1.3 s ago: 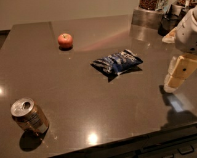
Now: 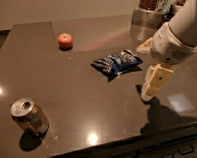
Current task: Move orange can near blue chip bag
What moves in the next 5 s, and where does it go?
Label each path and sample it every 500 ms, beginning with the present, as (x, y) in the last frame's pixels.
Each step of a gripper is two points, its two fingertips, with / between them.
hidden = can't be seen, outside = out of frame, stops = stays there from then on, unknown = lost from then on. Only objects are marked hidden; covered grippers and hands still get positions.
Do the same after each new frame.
robot gripper: (145, 98)/(138, 50) (133, 103)/(125, 55) (122, 108)/(114, 59) (114, 111)/(107, 60) (111, 113)/(103, 60) (97, 119)/(89, 64) (83, 124)/(76, 68) (68, 131)/(62, 74) (54, 137)/(50, 79) (46, 141)/(43, 82) (37, 144)/(36, 85)

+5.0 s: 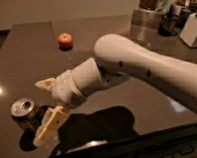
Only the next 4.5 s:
orange soda can: (30, 116) (30, 117) (29, 114) (40, 105) (60, 88) (77, 75) (91, 69) (97, 68) (102, 68) (102, 69)
robot gripper: (37, 144)/(36, 85) (25, 135)/(26, 98) (19, 128)/(22, 100) (30, 115)/(34, 91) (52, 95)/(55, 74) (69, 81)/(73, 62) (85, 73)/(89, 56) (91, 71)/(95, 56) (96, 72)/(100, 57) (97, 74)/(101, 57)

